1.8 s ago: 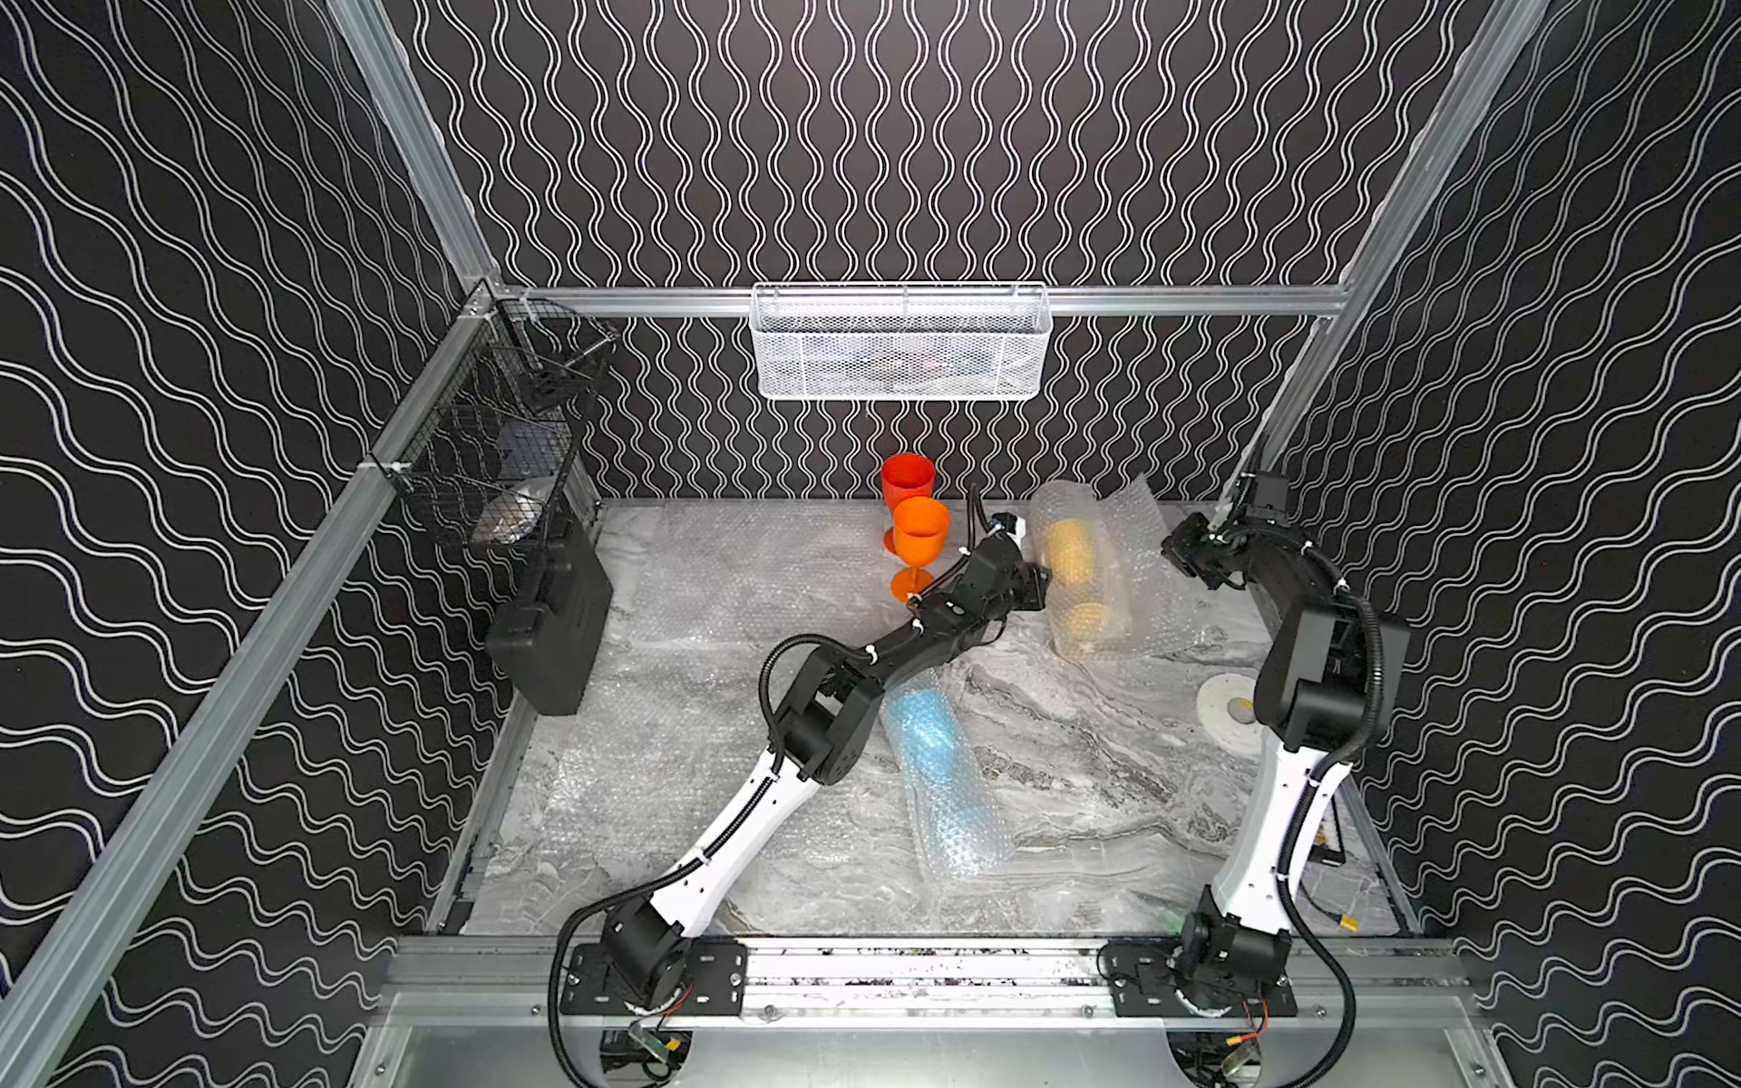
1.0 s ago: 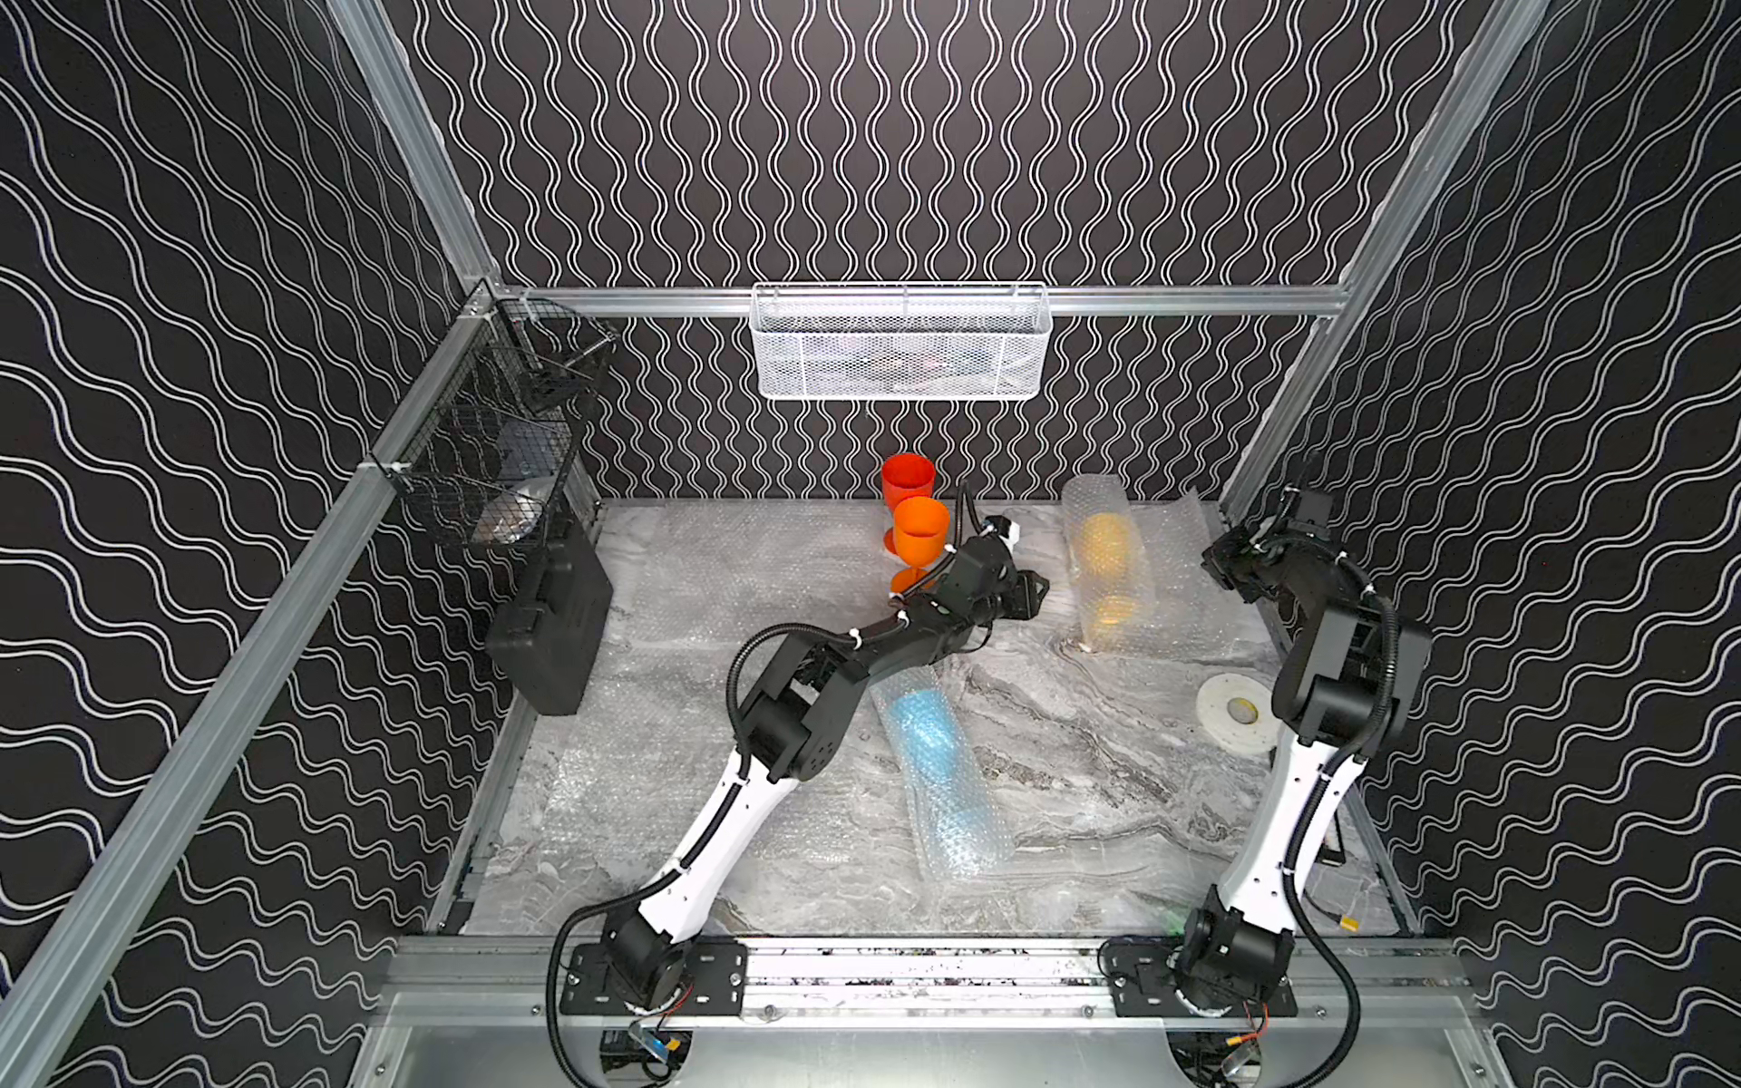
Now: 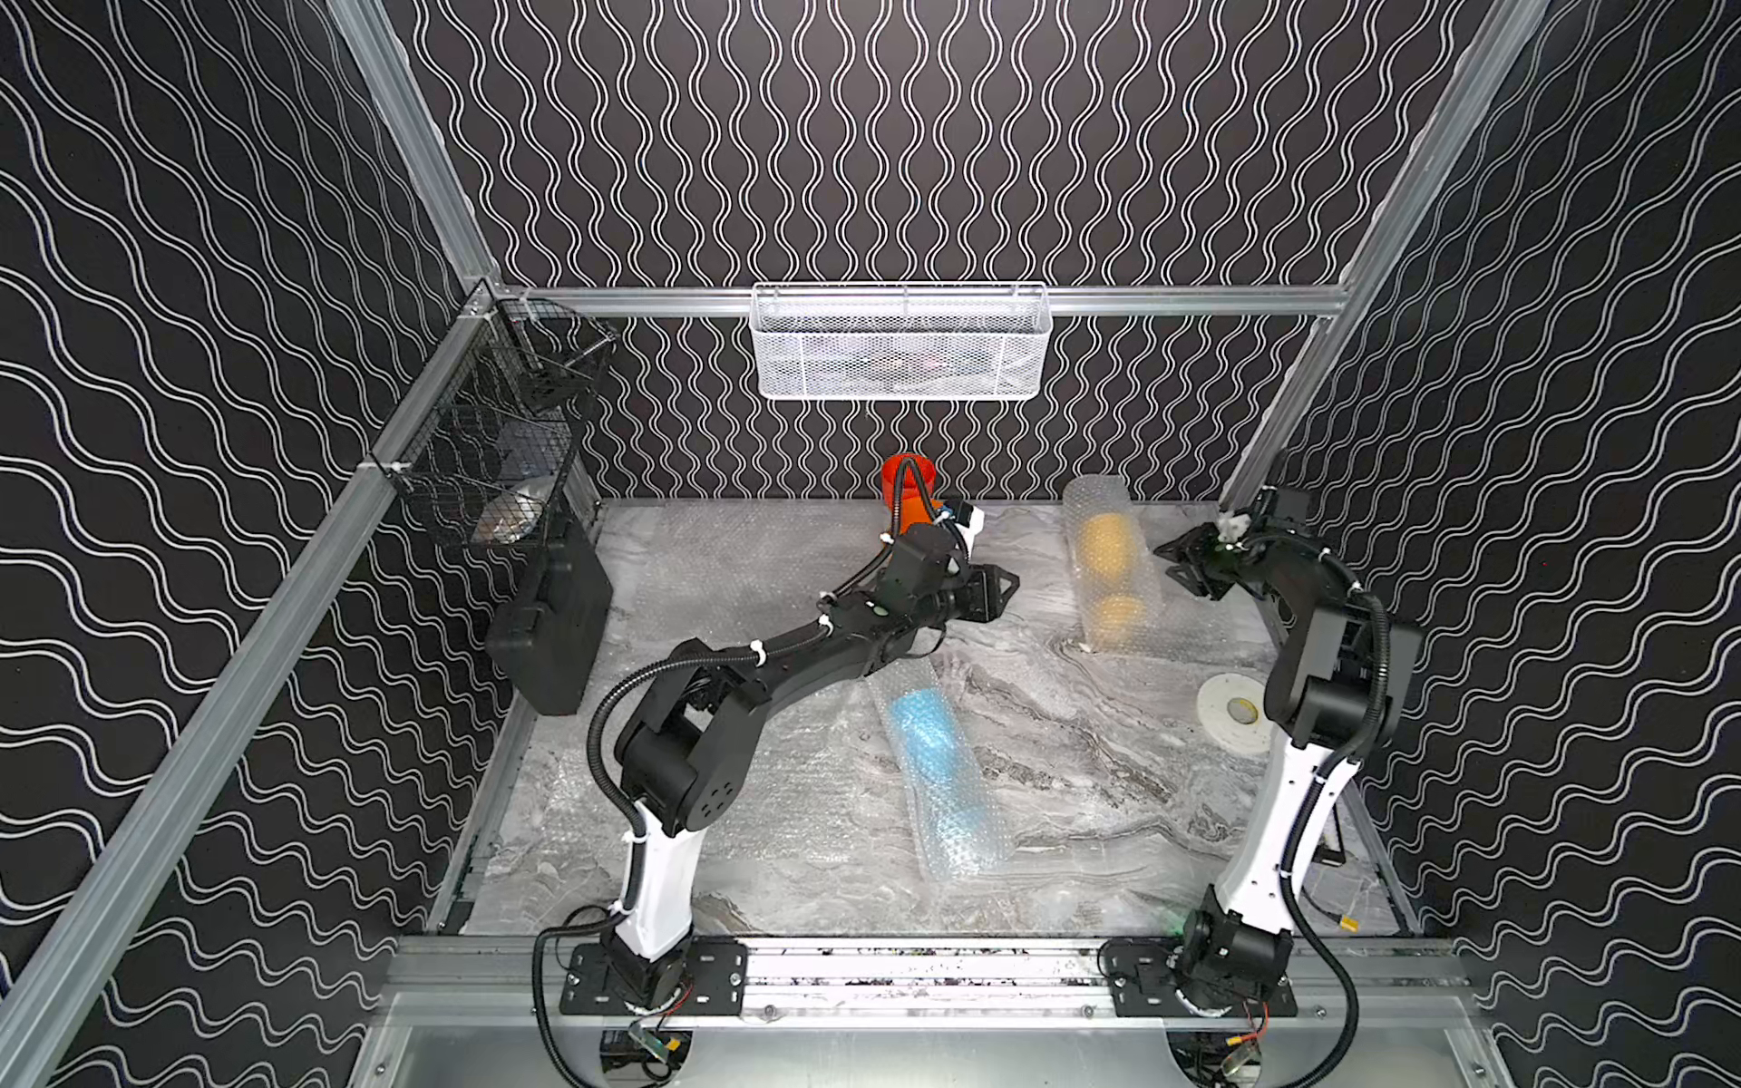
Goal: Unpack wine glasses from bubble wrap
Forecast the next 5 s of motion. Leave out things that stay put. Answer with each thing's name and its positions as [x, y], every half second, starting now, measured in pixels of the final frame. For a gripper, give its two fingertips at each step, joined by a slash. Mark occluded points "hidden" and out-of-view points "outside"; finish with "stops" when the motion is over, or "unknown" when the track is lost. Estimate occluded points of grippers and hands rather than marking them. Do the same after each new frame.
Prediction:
robot's left gripper: [994, 578]/[1017, 580] [976, 583]/[999, 585] [980, 584]/[1002, 585] [1012, 599]/[1035, 601] [1015, 607]/[1038, 609] [1002, 597]/[1026, 598] [987, 595]/[1012, 597] stops
robot's right gripper: [1157, 551]/[1168, 570] [1094, 531]/[1106, 549] [1089, 526]/[1106, 545] [1173, 607]/[1192, 634] [1176, 600]/[1194, 627] [1166, 554]/[1192, 581] [1108, 542]/[1145, 563] [1098, 545]/[1141, 562] [1089, 551]/[1131, 566] [1092, 551]/[1129, 563] [1094, 536]/[1131, 547]

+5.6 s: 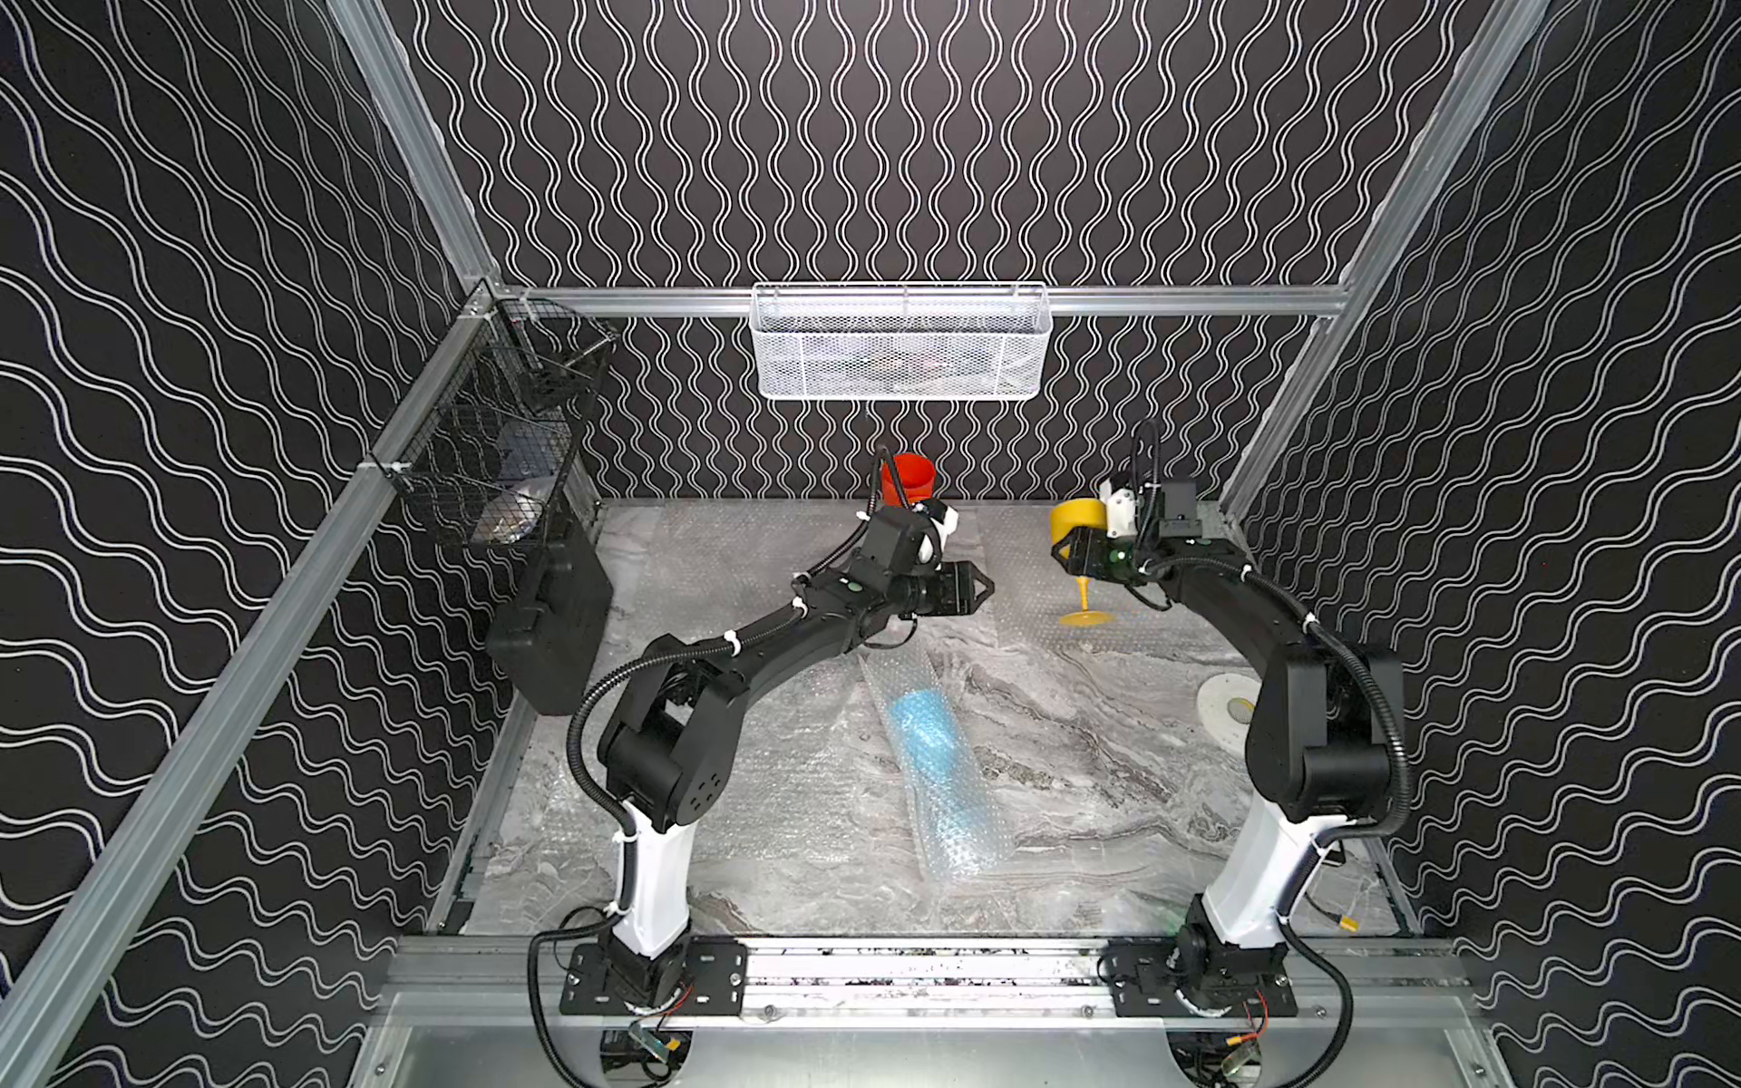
yellow wine glass: [1080, 555] [1039, 587] [1002, 603] [977, 609] [967, 610] [967, 609] [969, 602] stops
robot's left gripper: [966, 587]/[992, 586] [938, 561]/[964, 557] [924, 540]/[954, 534] [930, 544]/[959, 536] [929, 561]/[954, 554] [938, 567]/[947, 565] [938, 566]/[940, 566] [930, 558]/[932, 557] [936, 557]/[938, 557] stops
robot's right gripper: [1055, 552]/[1092, 558] [1018, 579]/[1053, 581] [981, 599]/[1017, 591] [954, 611]/[994, 594] [945, 612]/[986, 593] [945, 618]/[986, 598] [946, 611]/[993, 590] [945, 601]/[1002, 578] [989, 572]/[1046, 560] [1047, 543]/[1092, 559] [1038, 558]/[1080, 576]

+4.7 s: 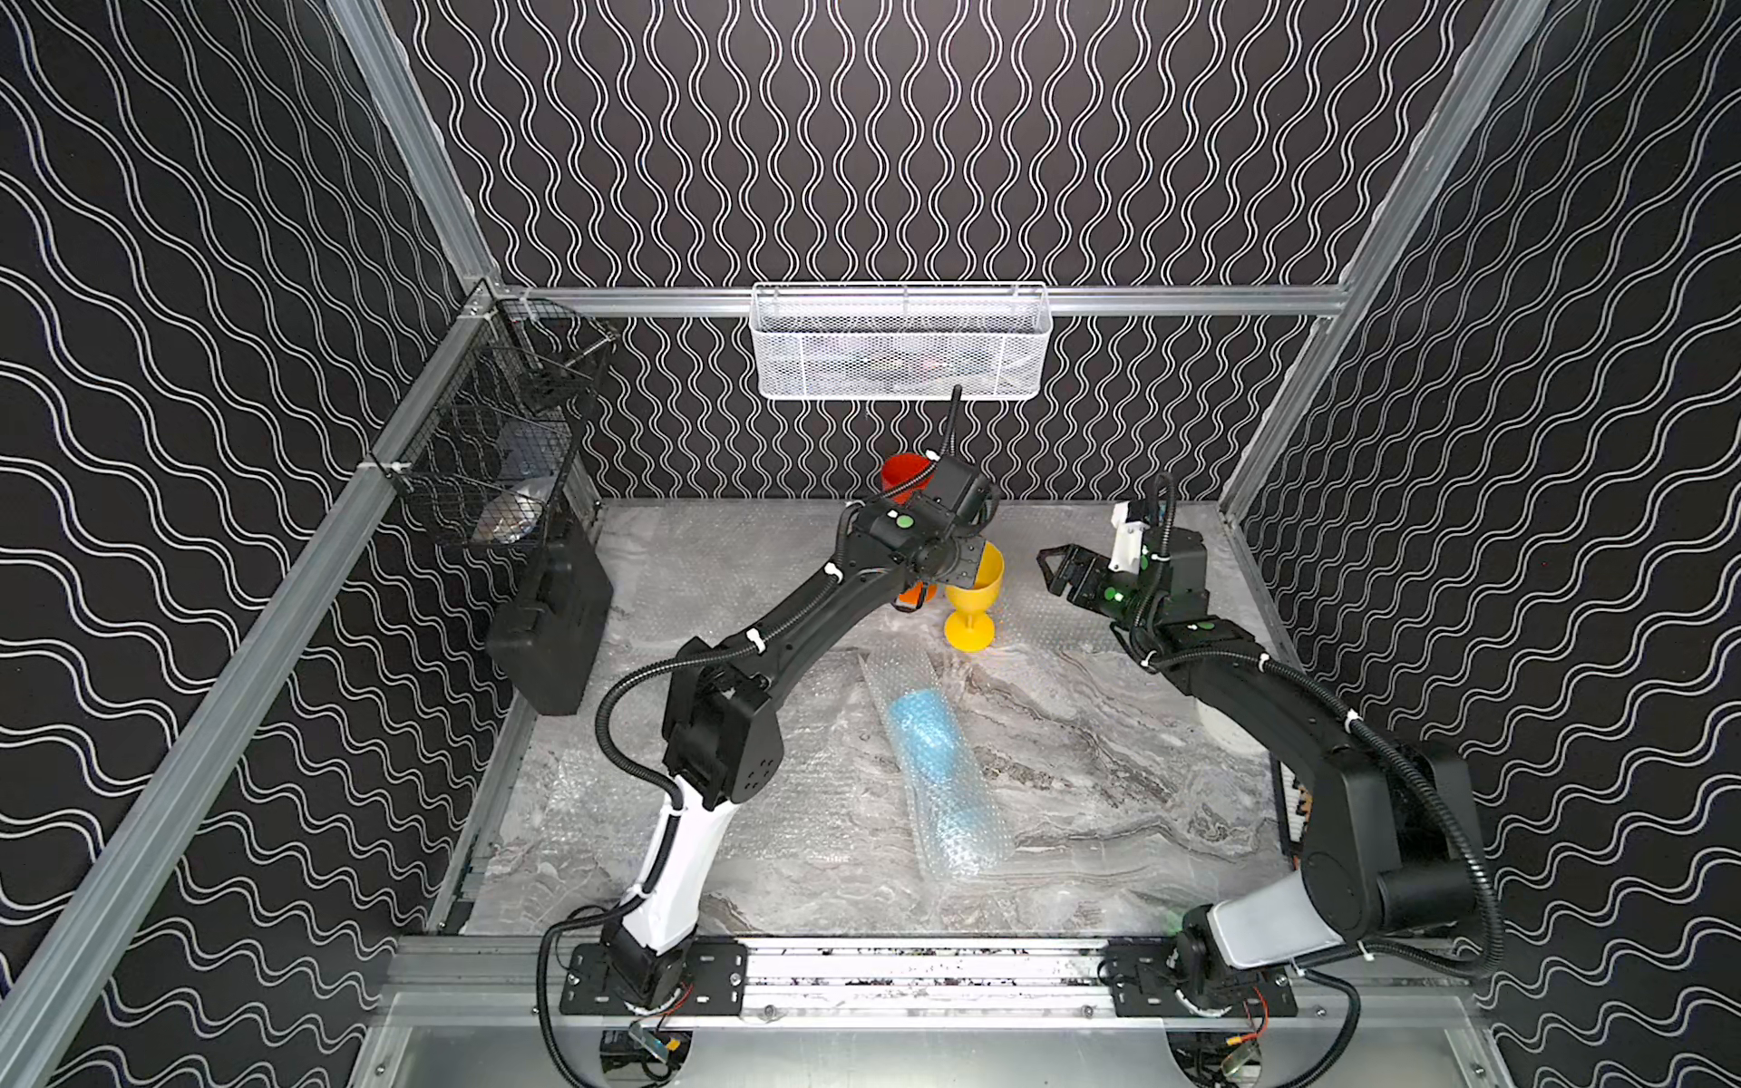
robot's left gripper: [948, 555]/[950, 555] [948, 552]/[950, 552] [941, 547]/[943, 548] [941, 543]/[942, 543] [934, 540]/[951, 545] [928, 527]/[949, 533] [898, 582]/[920, 585] [851, 656]/[870, 654] [863, 699]/[878, 697] [874, 742]/[886, 741] [877, 756]/[888, 755]
robot's right gripper: [1041, 555]/[1084, 572] [1038, 559]/[1080, 576] [1039, 559]/[1081, 576] [1039, 559]/[1081, 576] [1039, 559]/[1083, 576] [1039, 560]/[1083, 576] [1032, 566]/[1073, 583] [952, 640]/[995, 645] [923, 735]/[970, 723] [919, 763]/[956, 747] [909, 755]/[940, 739]

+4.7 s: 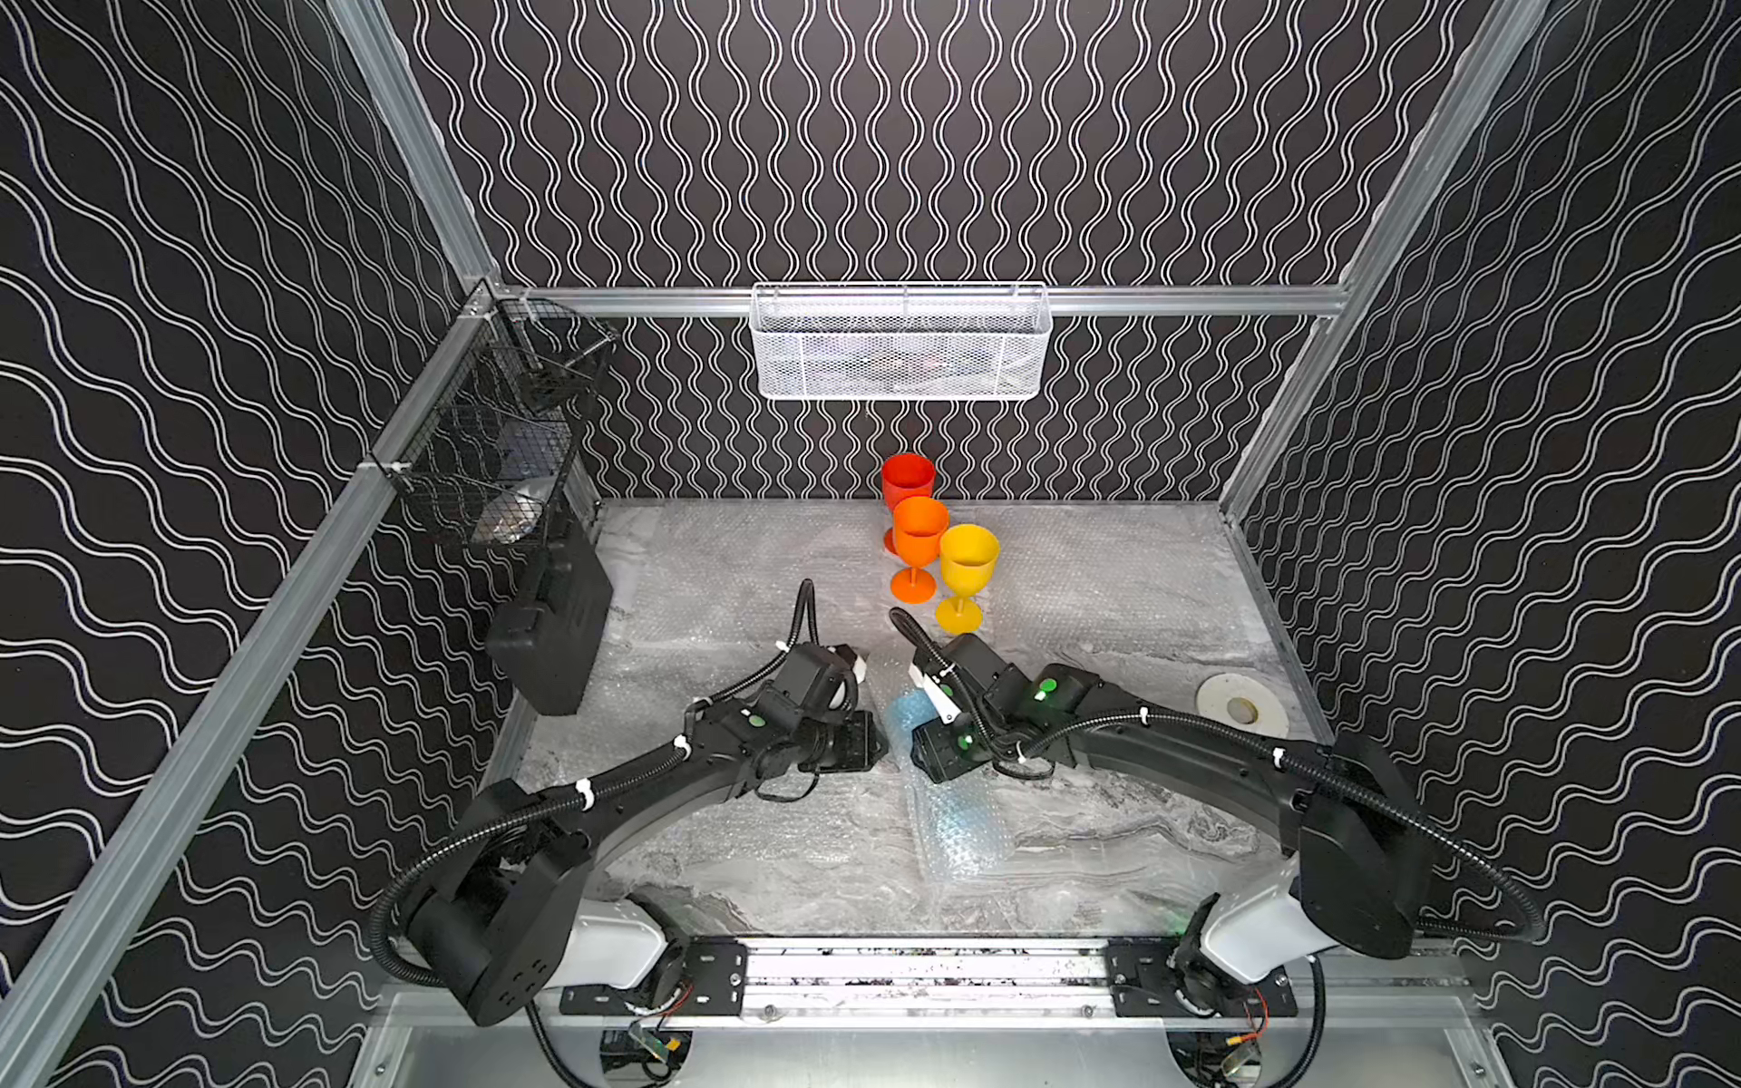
robot's left gripper: [876, 750]/[888, 749] [876, 758]/[888, 757] [876, 759]/[887, 758] [884, 754]/[895, 753] [909, 753]/[921, 754] [934, 749]/[954, 752] [913, 738]/[932, 743] [911, 742]/[931, 748] [912, 738]/[919, 740] stops
robot's right gripper: [914, 759]/[950, 743] [909, 758]/[938, 742] [926, 752]/[935, 746] [940, 758]/[941, 757] [965, 743]/[966, 743] [964, 741]/[965, 741] [960, 746]/[961, 746] [950, 746]/[951, 746] [950, 744]/[951, 744] [958, 739]/[959, 739] [989, 735]/[991, 735]

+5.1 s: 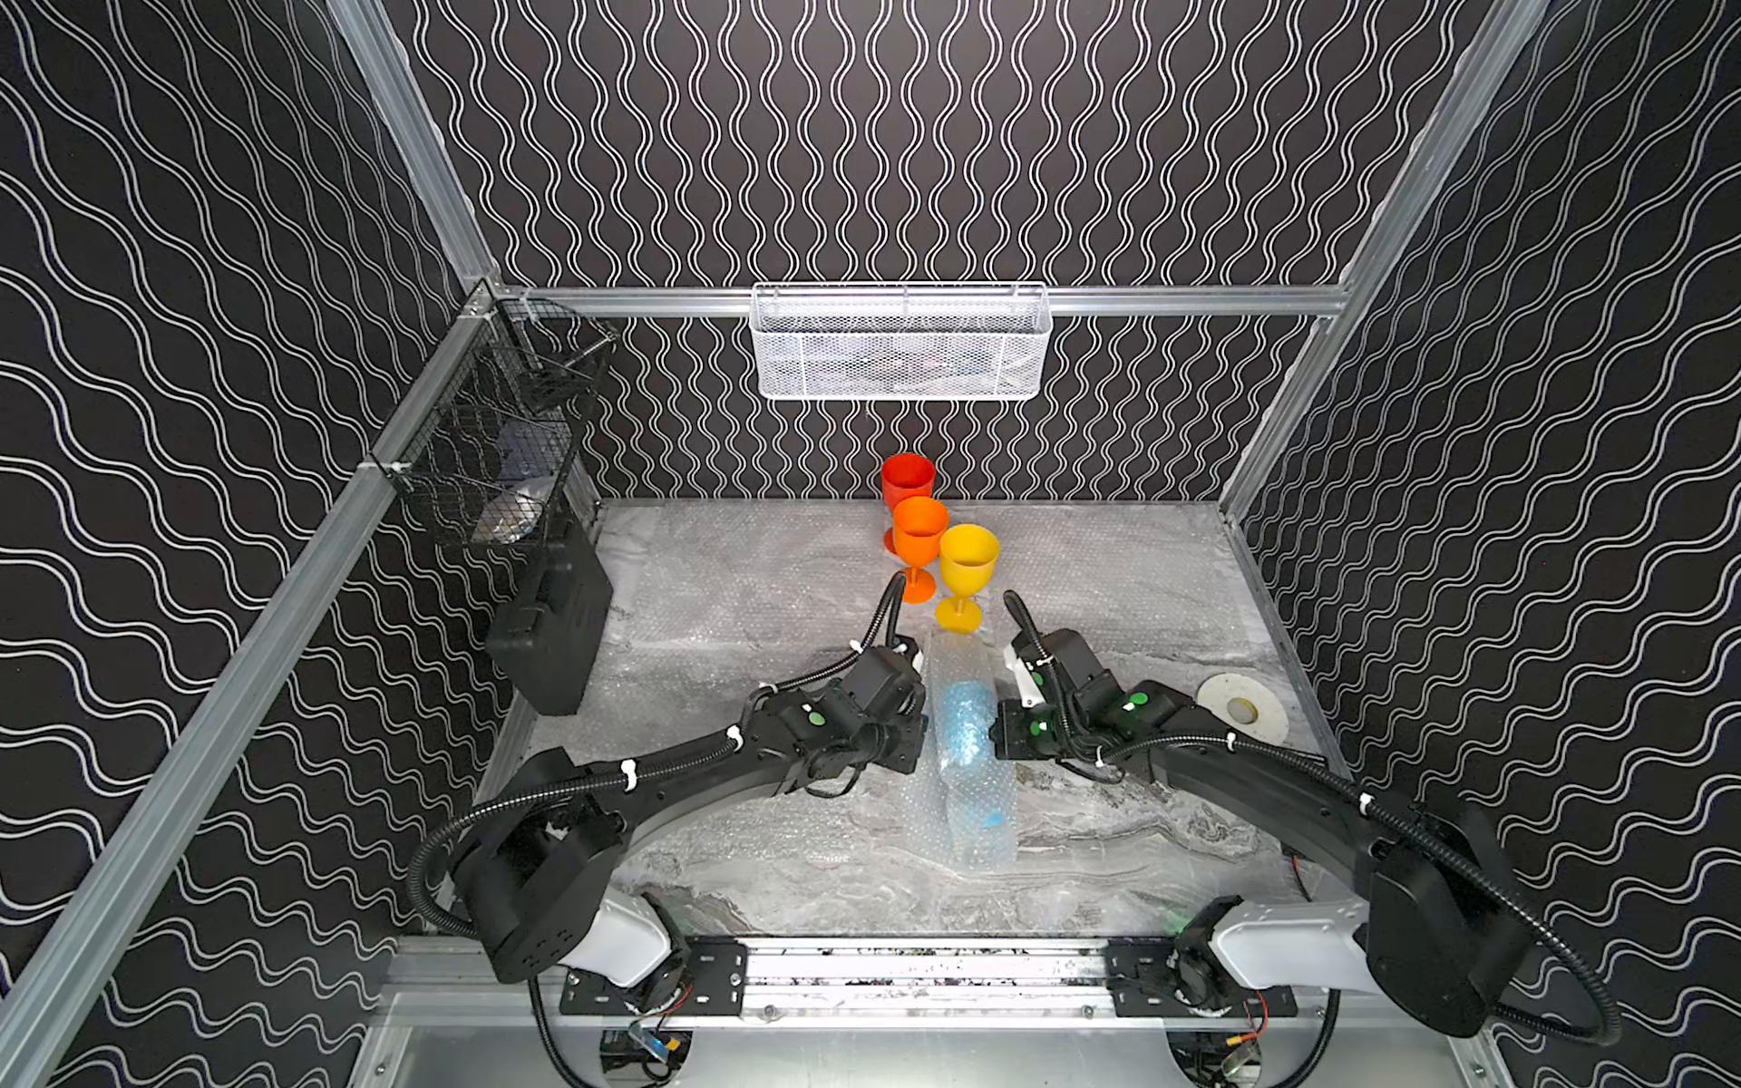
blue wine glass: [971, 751] [986, 753] [987, 753] [987, 756] [987, 756] [991, 756] [994, 756] [1005, 759] [1020, 762] stops
clear bubble wrap sheet: [966, 756] [984, 761] [985, 762] [985, 762] [985, 762] [986, 762] [990, 762] [998, 763] [1012, 766] [1030, 771] [1035, 772]
robot's right gripper: [993, 734]/[995, 734] [1012, 723]/[1043, 728] [947, 752]/[980, 746] [954, 777]/[986, 767] [969, 782]/[988, 775] [982, 780]/[987, 778] [1002, 763]/[1004, 763] [1059, 763]/[1062, 764] [1084, 715]/[1107, 728] [1040, 714]/[1080, 725] [1012, 752]/[1064, 757]

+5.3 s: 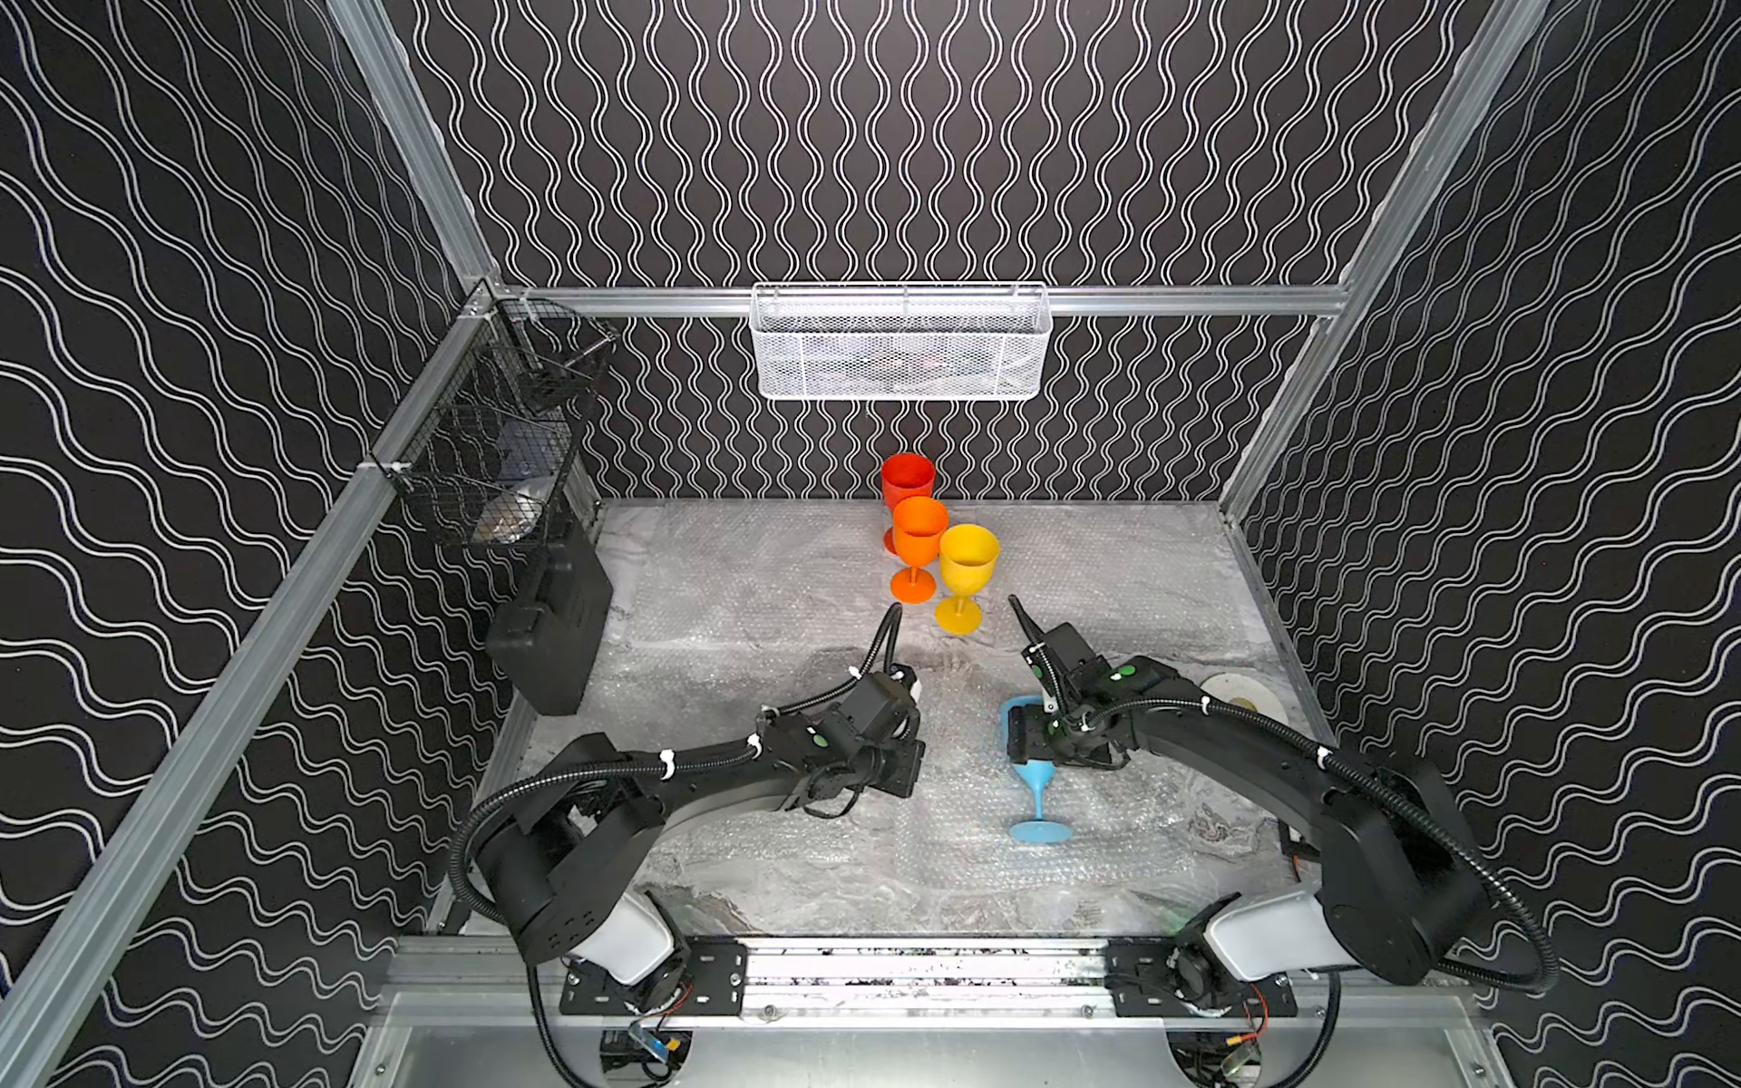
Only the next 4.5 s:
blue wine glass: [1034, 762] [1072, 749] [1110, 737] [1118, 734] [1118, 734] [1113, 734] [1104, 734] [1111, 737] [1137, 736] [1159, 734]
clear bubble wrap sheet: [1036, 772] [1055, 766] [1074, 760] [1079, 759] [1080, 759] [1080, 759] [1080, 759] [1094, 759] [1115, 756] [1132, 753]
robot's left gripper: [911, 761]/[912, 762] [903, 770]/[906, 772] [907, 767]/[910, 768] [916, 763]/[920, 764] [916, 765]/[919, 766] [919, 767]/[923, 768] [928, 774]/[932, 775] [957, 759]/[960, 760] [990, 750]/[993, 750] [1006, 756]/[1010, 758]
robot's right gripper: [1011, 750]/[1066, 755] [1088, 712]/[1140, 738] [1124, 677]/[1168, 713] [1177, 725]/[1200, 753] [1153, 730]/[1177, 755] [1158, 742]/[1160, 744] [1179, 735]/[1180, 736] [1215, 740]/[1216, 742] [1250, 745]/[1251, 747] [1226, 708]/[1240, 735]

